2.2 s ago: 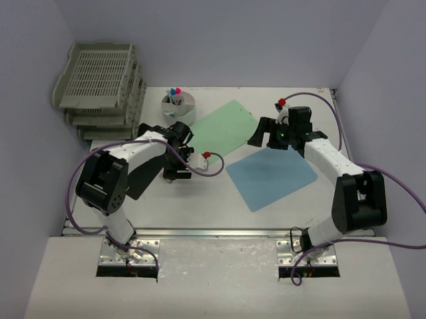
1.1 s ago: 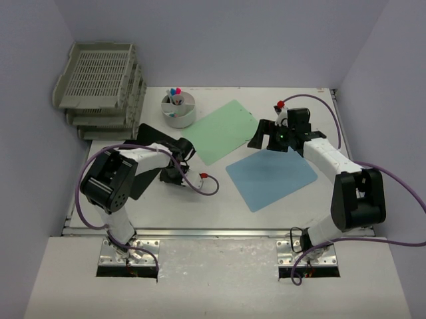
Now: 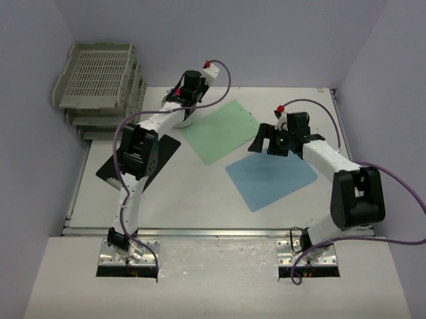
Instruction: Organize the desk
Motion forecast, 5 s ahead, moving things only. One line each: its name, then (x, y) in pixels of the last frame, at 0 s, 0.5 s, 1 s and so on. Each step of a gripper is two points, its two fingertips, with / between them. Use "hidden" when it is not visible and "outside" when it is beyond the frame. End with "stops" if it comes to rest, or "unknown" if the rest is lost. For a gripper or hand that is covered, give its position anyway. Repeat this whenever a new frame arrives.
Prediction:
blue clipboard: (272, 175) (272, 175) (272, 175) (272, 175) (272, 175) (272, 175) (272, 175) (270, 173) (266, 168) (265, 165) (285, 150)
left gripper: (187, 106)/(184, 104) (187, 107)/(184, 104) (187, 108)/(184, 105) (191, 108)/(182, 102) (203, 104)/(182, 91) (213, 130)/(198, 113) (220, 181)/(221, 163) (227, 182)/(228, 165) (231, 180)/(232, 163) (230, 183)/(232, 164) (224, 153)/(215, 135)
right gripper: (248, 150)/(268, 154) (248, 150)/(268, 154) (248, 151)/(267, 154) (248, 150)/(267, 154) (256, 148)/(274, 151) (283, 151)/(300, 153) (310, 162)/(324, 164) (308, 173)/(319, 174) (299, 176)/(307, 178) (299, 173)/(302, 174) (309, 144)/(312, 146)

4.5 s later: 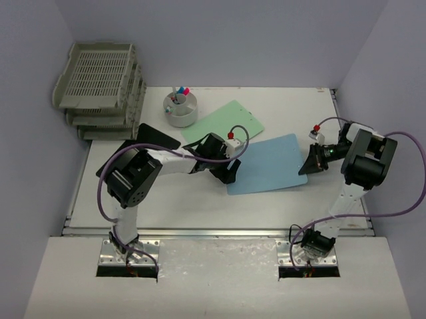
blue clipboard: (265, 165) (286, 149) (294, 141) (283, 148) (274, 159) (270, 173) (268, 177) (268, 179) (268, 179) (258, 171) (248, 162)
left gripper: (230, 183)/(232, 164) (223, 151)/(214, 133) (215, 133)/(200, 115) (222, 142)/(213, 121) (247, 162)/(249, 133) (256, 190)/(263, 162) (263, 196)/(268, 171) (264, 201)/(271, 180) (264, 203)/(270, 189) (256, 199)/(260, 188) (247, 194)/(249, 187)
right gripper: (299, 173)/(302, 174) (310, 142)/(312, 144) (311, 126)/(313, 129) (300, 139)/(302, 142) (292, 158)/(293, 160) (286, 179)/(286, 181) (284, 187)/(283, 190) (282, 191)/(282, 193) (280, 194)/(280, 197) (280, 195)/(286, 188) (281, 195)/(292, 178)

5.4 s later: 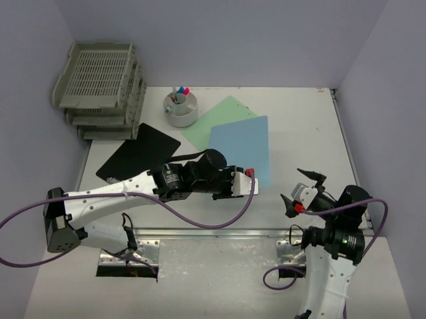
blue clipboard: (240, 155) (205, 121) (170, 86) (135, 61) (99, 71) (93, 75) (95, 77) (99, 77) stops
left gripper: (240, 191)/(240, 186) (209, 158)/(209, 153) (179, 124)/(178, 120) (146, 99)/(146, 94) (105, 102)/(105, 98) (95, 105)/(95, 101) (94, 105)/(94, 101) (96, 99)/(84, 67) (100, 89)/(72, 47) (97, 95)/(71, 65) (92, 104)/(72, 90)
right gripper: (281, 195)/(298, 169) (280, 192)/(297, 166) (280, 189)/(297, 164) (279, 188)/(296, 162) (279, 188)/(295, 163) (279, 188)/(295, 163) (278, 188)/(294, 164) (279, 185)/(296, 161) (280, 179)/(298, 158) stops

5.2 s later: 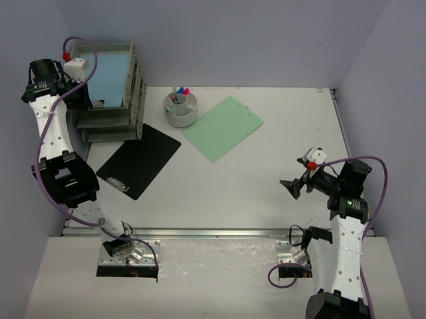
left gripper: (91, 108)/(72, 100) (93, 103)/(75, 99) (97, 99)/(74, 95) (112, 137)/(91, 140) (124, 167)/(106, 183) (123, 170)/(111, 191) (120, 174)/(114, 195) (118, 172)/(112, 191) (117, 171)/(110, 188) (118, 173)/(112, 186) (118, 178)/(115, 184)
right gripper: (280, 181)/(297, 159) (279, 182)/(296, 161) (279, 182)/(297, 161) (280, 179)/(299, 163) (282, 176)/(302, 166) (285, 165)/(306, 170) (287, 155)/(309, 161) (286, 147)/(309, 152) (286, 140)/(308, 144) (285, 136)/(307, 139) (285, 134)/(307, 138)

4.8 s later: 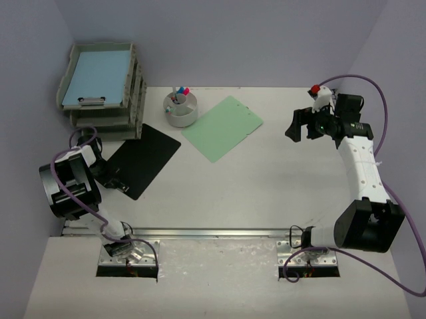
black clipboard: (138, 161) (145, 168) (147, 176) (133, 174) (126, 169) (115, 161) (108, 148) (107, 151) (104, 146) (105, 133) (108, 125)
left gripper: (118, 175)/(113, 184) (120, 180)/(117, 186) (119, 185)/(116, 190) (107, 189)/(104, 194) (100, 188)/(98, 193) (92, 182)/(90, 187) (91, 171)/(89, 176) (94, 173)/(92, 178) (95, 168)/(93, 173) (97, 155)/(95, 160) (102, 142)/(100, 149)
right gripper: (285, 134)/(307, 138) (284, 134)/(306, 137) (282, 134)/(304, 137) (281, 134)/(303, 137) (279, 133)/(300, 135) (276, 130)/(297, 132) (276, 127)/(297, 129) (277, 123)/(298, 125) (276, 122)/(297, 124) (276, 121)/(297, 123) (277, 118)/(298, 120)

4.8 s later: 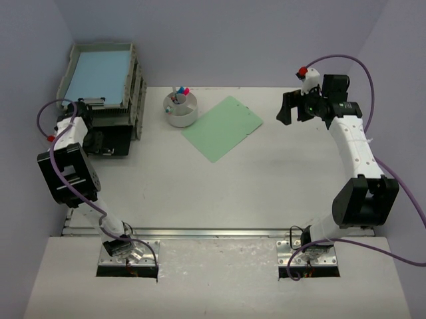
black clipboard: (107, 125) (111, 124) (111, 126) (111, 126) (111, 125) (111, 125) (112, 124) (111, 119) (110, 116) (109, 111) (109, 110)
left gripper: (100, 145)/(99, 150) (106, 136)/(103, 147) (110, 130)/(101, 150) (106, 144)/(89, 138) (102, 151)/(93, 142) (97, 158)/(99, 148) (100, 158)/(101, 148) (100, 150)/(101, 141) (114, 149)/(114, 135) (137, 148)/(137, 126) (181, 151)/(185, 130)
right gripper: (276, 118)/(298, 120) (278, 118)/(298, 120) (278, 118)/(298, 120) (276, 116)/(296, 119) (276, 119)/(296, 122) (276, 123)/(296, 125) (279, 123)/(298, 126) (280, 124)/(299, 126) (273, 121)/(292, 123) (263, 117)/(282, 119) (257, 114)/(272, 120)

